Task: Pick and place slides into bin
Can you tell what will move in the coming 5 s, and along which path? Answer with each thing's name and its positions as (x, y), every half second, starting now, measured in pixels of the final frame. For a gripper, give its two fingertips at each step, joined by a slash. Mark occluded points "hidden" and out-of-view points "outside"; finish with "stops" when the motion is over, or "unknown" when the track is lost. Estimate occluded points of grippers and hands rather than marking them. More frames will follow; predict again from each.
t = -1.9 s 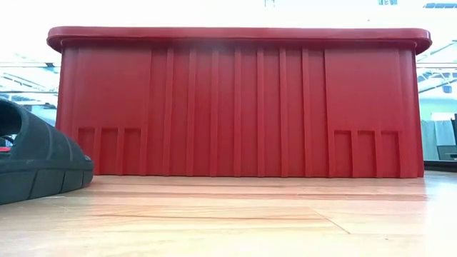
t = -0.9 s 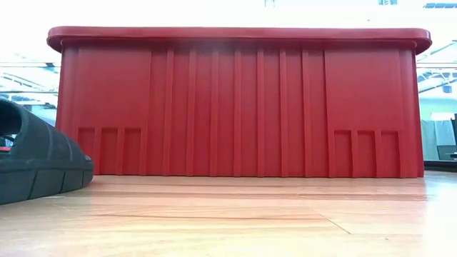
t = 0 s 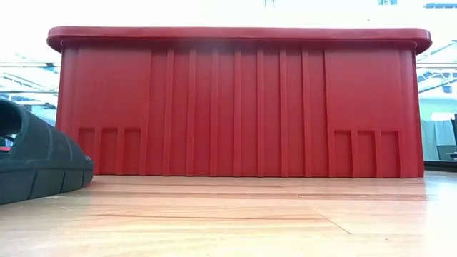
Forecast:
black slide sandal: hidden hidden hidden hidden hidden hidden hidden hidden (218, 3) (250, 11) (276, 26)
right gripper: outside outside outside outside outside outside outside outside outside (251, 10)/(257, 7) (260, 21)/(263, 23)

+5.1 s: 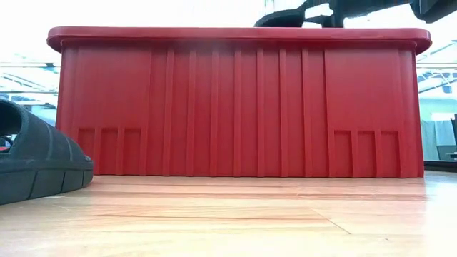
left gripper: outside outside outside outside outside outside outside outside (214, 26)/(187, 31) (215, 65)/(195, 68) (217, 103)/(202, 105)
right gripper: (262, 24)/(265, 26) (265, 49)/(268, 51) (264, 54)/(268, 56) (264, 59)/(268, 61) (262, 61)/(268, 64) (257, 52)/(267, 56) (255, 38)/(266, 42) (257, 27)/(266, 29) (259, 16)/(265, 16) stops

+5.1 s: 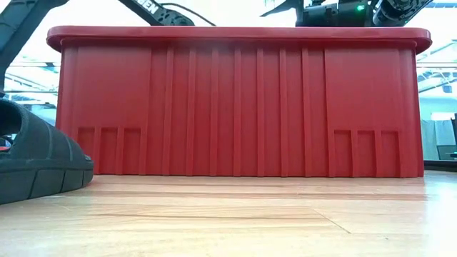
black slide sandal: hidden hidden (203, 31) (213, 26) (223, 21) (233, 16) (235, 17) (236, 19) (236, 19) hidden hidden
left gripper: (218, 111)/(204, 113) (211, 91)/(204, 92) (194, 34)/(191, 33) (207, 27)/(203, 26) (219, 19)/(214, 20) (231, 11)/(226, 13) (236, 12)/(229, 13) (215, 12)/(210, 9) (182, 9)/(182, 3) (173, 9)/(176, 3) (168, 9)/(172, 3)
right gripper: (259, 16)/(265, 16) (259, 18)/(266, 17) (258, 21)/(268, 20) (253, 18)/(262, 18) (247, 15)/(255, 16) (241, 12)/(248, 14) (241, 6)/(244, 18) (240, 10)/(244, 16) (243, 16)/(247, 20) (263, 38)/(267, 41) (271, 62)/(276, 65)

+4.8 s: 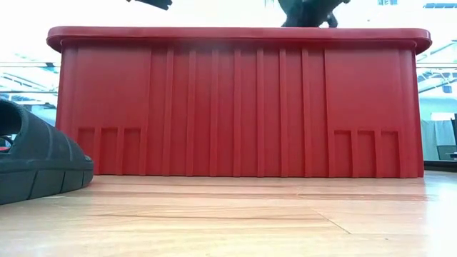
right gripper: (275, 51)/(279, 54) (266, 79)/(271, 81) (266, 96)/(271, 99) (266, 94)/(272, 96) (267, 92)/(273, 94) (273, 80)/(281, 82) (274, 69)/(283, 71) (271, 59)/(281, 61) (260, 32)/(269, 32) (236, 38)/(245, 39) (234, 92)/(246, 94)

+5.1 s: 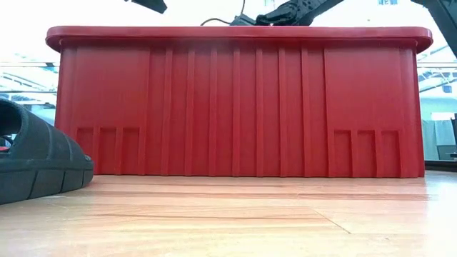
right gripper: (236, 104)/(248, 106) (239, 112)/(249, 114) (241, 115)/(253, 117) (227, 75)/(239, 77) (216, 19)/(224, 20) outside outside outside outside outside outside

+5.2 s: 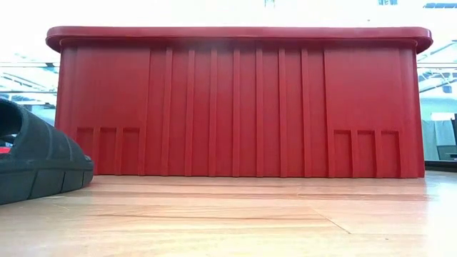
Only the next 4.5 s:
left gripper: outside outside outside outside outside outside outside (203, 35)/(217, 30) (227, 86)/(234, 84) (227, 118)/(236, 116)

